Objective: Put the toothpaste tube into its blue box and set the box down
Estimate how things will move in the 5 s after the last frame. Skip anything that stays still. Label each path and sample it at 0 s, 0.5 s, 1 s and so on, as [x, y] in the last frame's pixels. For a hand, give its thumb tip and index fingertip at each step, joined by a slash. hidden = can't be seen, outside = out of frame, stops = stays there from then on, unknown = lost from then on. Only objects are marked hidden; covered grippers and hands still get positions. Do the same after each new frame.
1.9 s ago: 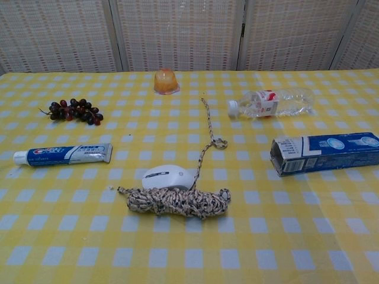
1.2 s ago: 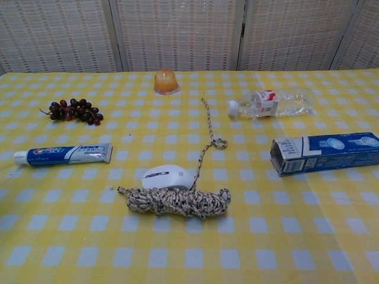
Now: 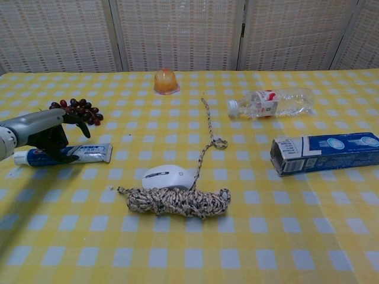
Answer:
toothpaste tube: [63, 155] [63, 155] [71, 148] [90, 129] [85, 119] [81, 110] [83, 99] [107, 52] [149, 8] [175, 0] [193, 0]
blue toothpaste box: [329, 153] [329, 153] [329, 153] [329, 153] [329, 153] [329, 153] [329, 152] [318, 131] [276, 121] [255, 116] [237, 117]
left robot hand: [78, 157]/[89, 137] [83, 162]/[93, 143] [89, 150]/[95, 133] [93, 121]/[95, 98] [82, 107]/[76, 78] [73, 96]/[63, 64] [75, 84]/[63, 52] [94, 21]/[84, 10] outside outside outside
right robot hand: outside outside outside outside outside [350, 166]/[325, 130] [335, 165]/[322, 134] [319, 147]/[319, 112] [279, 147]/[286, 101] [258, 143]/[268, 97] [240, 144]/[250, 99]

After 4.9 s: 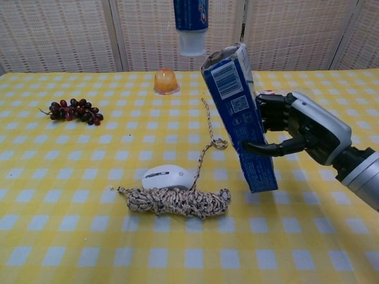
toothpaste tube: [190, 0] [202, 0] [210, 1] [209, 1] hidden hidden hidden hidden hidden hidden hidden
blue toothpaste box: [240, 118] [228, 113] [236, 89] [233, 85] [239, 80] [242, 78] [243, 78] [257, 71] [263, 70] [267, 74] [264, 89]
left robot hand: outside outside outside outside outside [175, 0]/[172, 0] [170, 0]/[170, 0] [162, 0]/[156, 0] [160, 0]/[147, 0] [170, 0]/[151, 0] [142, 23]/[126, 0]
right robot hand: [243, 145]/[253, 100] [232, 140]/[242, 95] [239, 116]/[253, 75] [234, 112]/[250, 73] [238, 110]/[255, 69] [241, 108]/[258, 66] [243, 107]/[260, 67] [253, 101]/[271, 63] [260, 101]/[277, 64] [262, 104]/[280, 71] [265, 119]/[278, 76]

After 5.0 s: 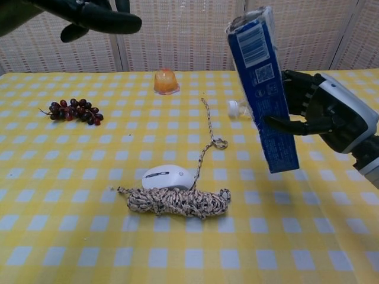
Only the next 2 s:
blue toothpaste box: [264, 91] [327, 139] [334, 159] [340, 175] [340, 175]
left robot hand: [140, 24]/[124, 0] [59, 105]/[74, 28] [27, 119]/[45, 44] [2, 131]/[21, 56] outside
right robot hand: [265, 120]/[278, 76] [334, 157]/[320, 115] [354, 164]/[329, 112] [370, 169]/[335, 110] outside

